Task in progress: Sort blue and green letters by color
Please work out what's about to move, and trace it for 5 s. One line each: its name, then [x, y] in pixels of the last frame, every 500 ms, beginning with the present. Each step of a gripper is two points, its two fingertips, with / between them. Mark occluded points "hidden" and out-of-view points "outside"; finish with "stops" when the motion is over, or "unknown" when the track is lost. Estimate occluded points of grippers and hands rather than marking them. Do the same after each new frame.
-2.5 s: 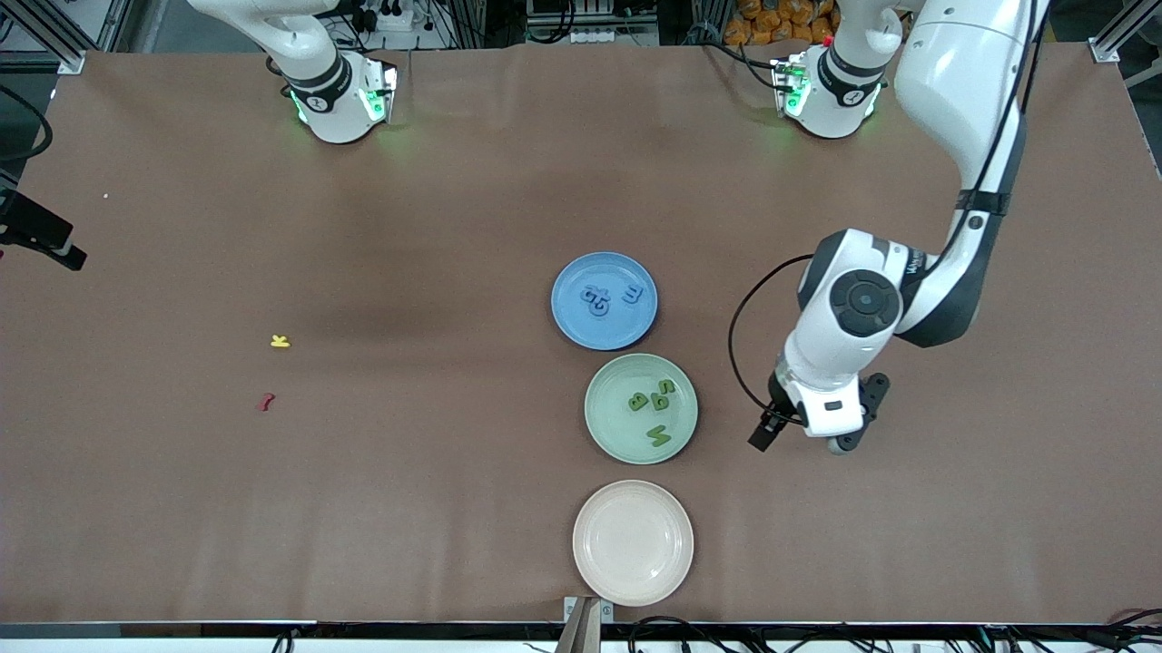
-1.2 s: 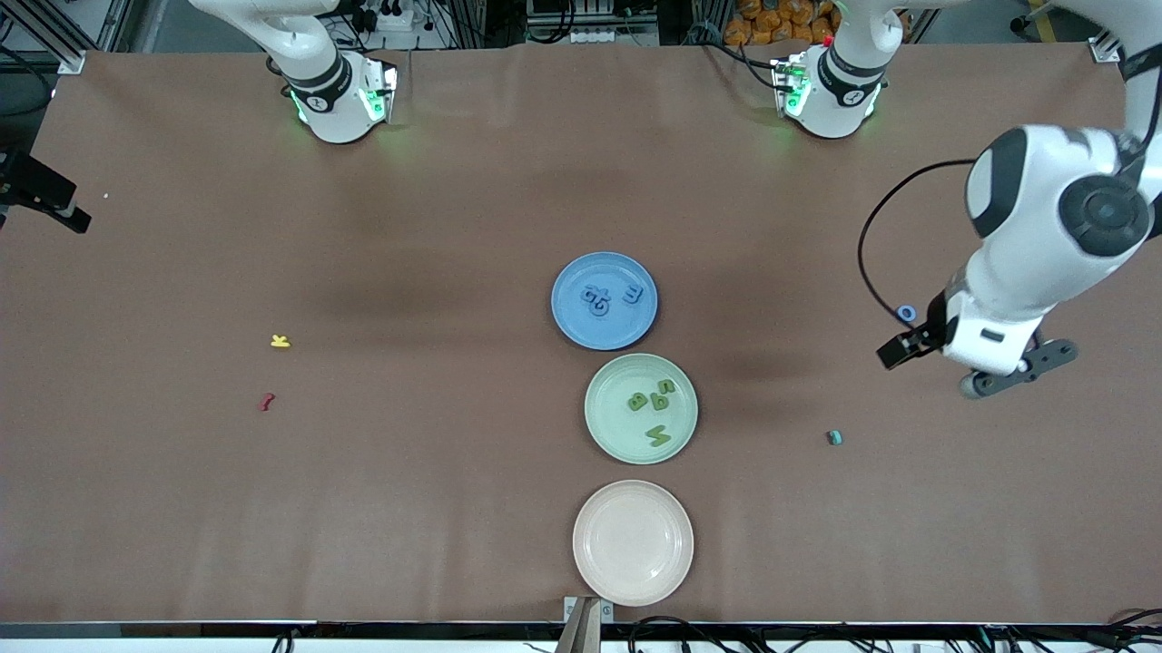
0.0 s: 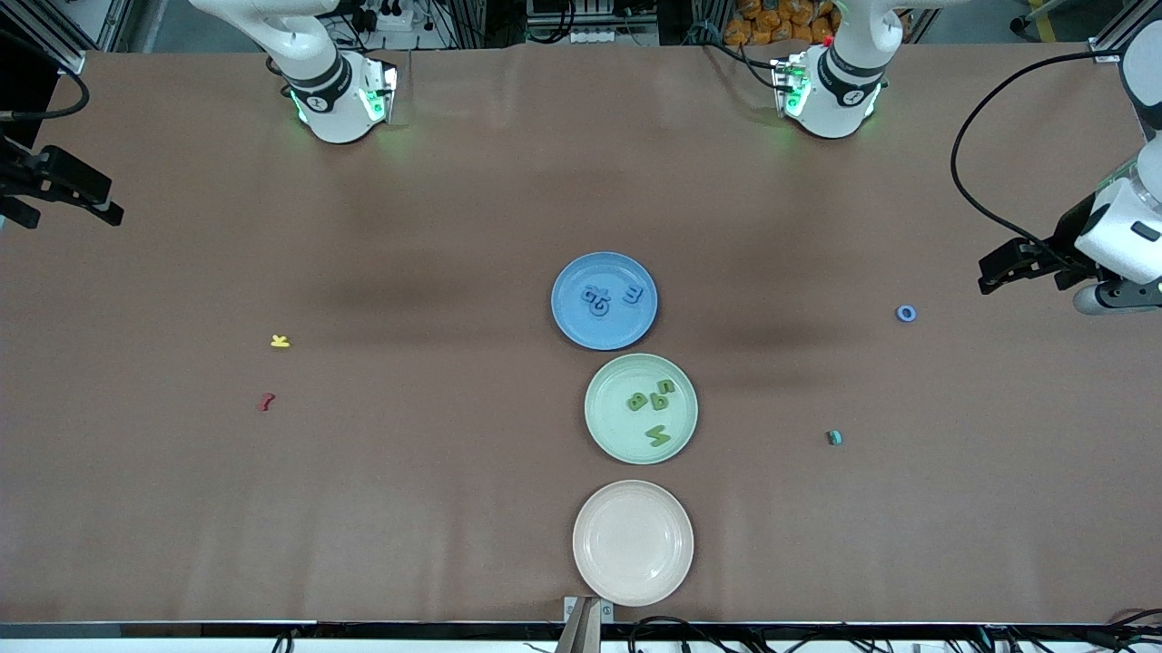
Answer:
robot's left gripper: [984, 289]/[1053, 284] [1020, 291]/[1092, 287] [1005, 270]/[1081, 266] [977, 235]/[1052, 229] [991, 233]/[1067, 228] [981, 242]/[1057, 240] [993, 253]/[1069, 251] stops
robot's right gripper: [43, 222]/[120, 219] [51, 231]/[128, 227] [71, 250]/[146, 245] [72, 252]/[147, 247] [79, 253]/[154, 247] [96, 253]/[172, 244] [80, 243]/[138, 238] [74, 254]/[111, 254] [106, 282]/[171, 277] [139, 281]/[206, 272] [139, 281]/[209, 272]

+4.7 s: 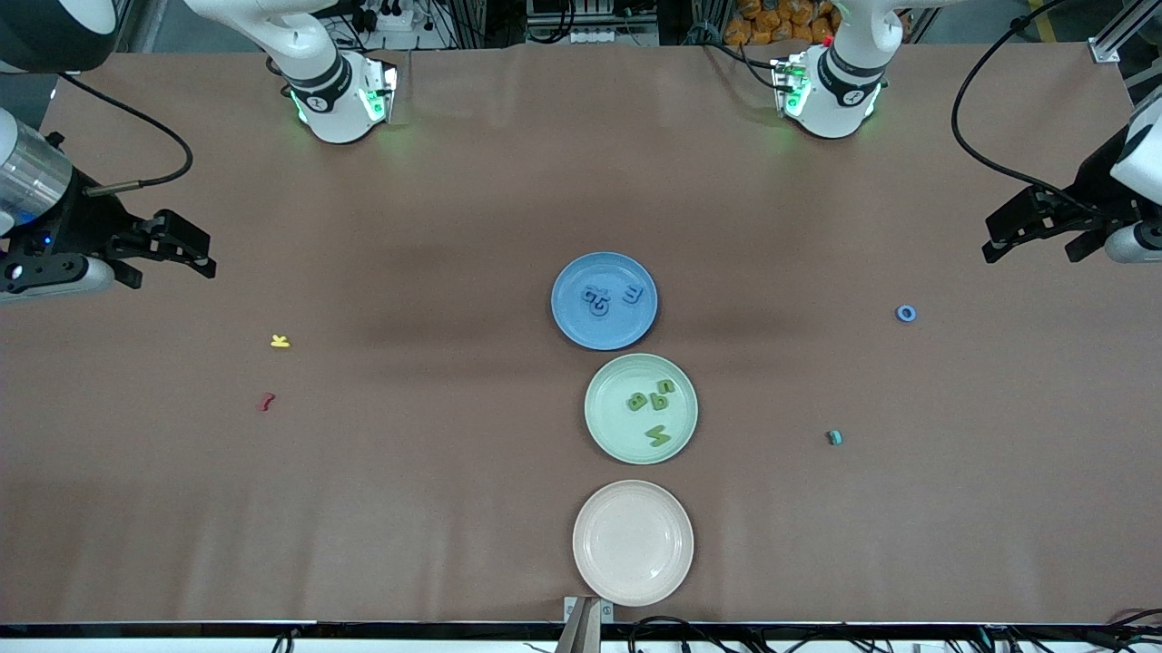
robot's right gripper: [143, 281]/[211, 272] [142, 282]/[212, 272] [156, 288]/[225, 279] [121, 288]/[190, 284] [112, 289]/[181, 285] [109, 289]/[178, 285] [108, 289]/[178, 285] [104, 288]/[174, 285] [77, 285]/[151, 282] [66, 280]/[141, 277] [66, 279]/[141, 276]

